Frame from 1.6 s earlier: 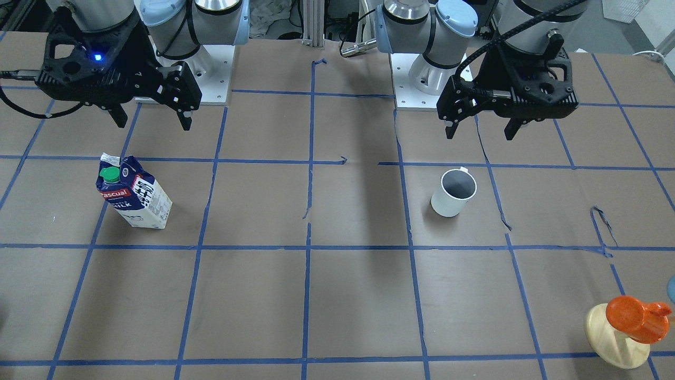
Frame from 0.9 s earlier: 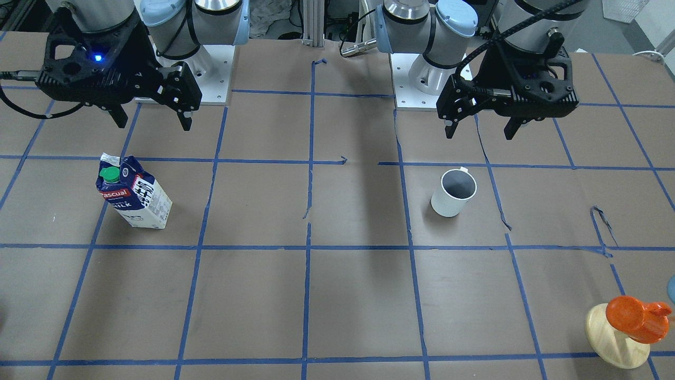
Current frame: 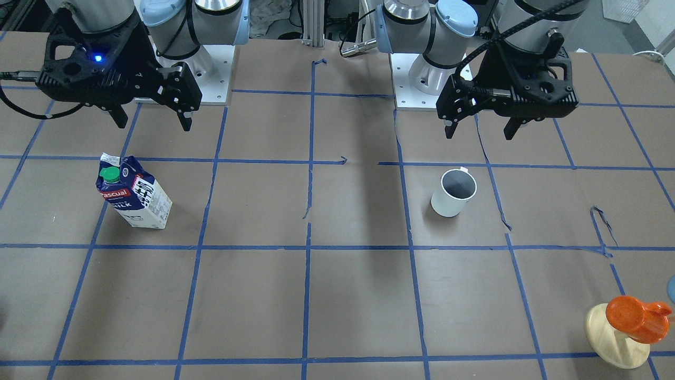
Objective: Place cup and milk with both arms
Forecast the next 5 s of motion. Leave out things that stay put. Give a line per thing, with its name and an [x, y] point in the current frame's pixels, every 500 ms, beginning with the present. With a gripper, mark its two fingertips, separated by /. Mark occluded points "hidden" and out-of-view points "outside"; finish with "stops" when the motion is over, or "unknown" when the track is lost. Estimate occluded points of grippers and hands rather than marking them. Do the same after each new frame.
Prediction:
white cup: [454, 192] [454, 192] [454, 192] [454, 192] [454, 192] [454, 192] [454, 192] [454, 192] [441, 200] [383, 200] [343, 194]
robot's left gripper: [504, 136]/[450, 135] [504, 136]/[450, 135] [503, 135]/[450, 135] [506, 139]/[454, 138] [521, 188]/[475, 185] [514, 198]/[474, 195] [500, 192]/[465, 189] [483, 192]/[466, 191] [466, 195]/[465, 195] [401, 196]/[400, 196] [338, 176]/[337, 176]

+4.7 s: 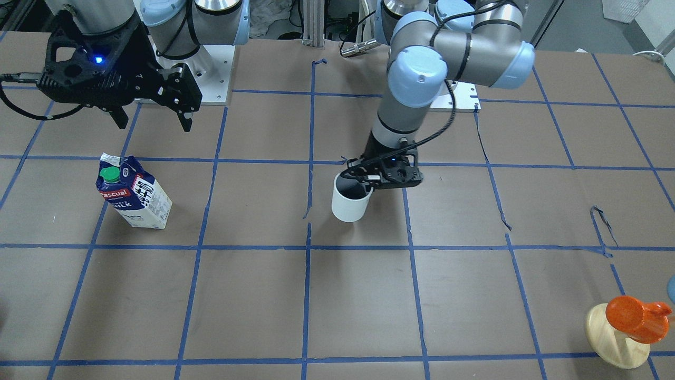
white cup: [351, 197] [340, 192] [328, 186] [317, 180] stops
blue and white milk carton: [135, 193] [135, 193] [135, 193] [135, 193] [135, 193] [135, 193] [134, 194] [134, 194] [168, 189] [217, 183] [262, 176]
robot's left gripper: [371, 188]/[369, 189] [334, 173]/[333, 173] [338, 174]/[327, 176] [405, 168]/[363, 172] [513, 162]/[460, 161] [535, 156]/[480, 154] [526, 158]/[472, 156] [515, 156]/[463, 154] [514, 155]/[462, 153] stops
robot's right gripper: [186, 127]/[127, 125] [186, 127]/[127, 125] [186, 128]/[127, 126] [175, 142]/[116, 138] [134, 157]/[77, 154] [130, 171]/[82, 171] [141, 173]/[99, 173] [130, 174]/[112, 174] [141, 168]/[122, 169] [217, 158]/[199, 158] [267, 151]/[248, 151]

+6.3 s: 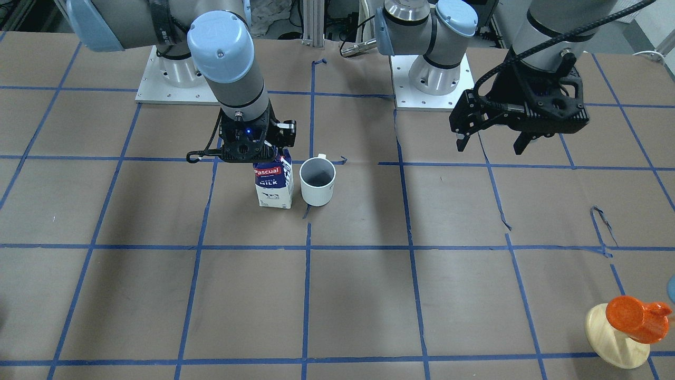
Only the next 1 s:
robot's right gripper: [280, 150]/[249, 151] [251, 137]/[199, 134] [203, 134]/[146, 126]

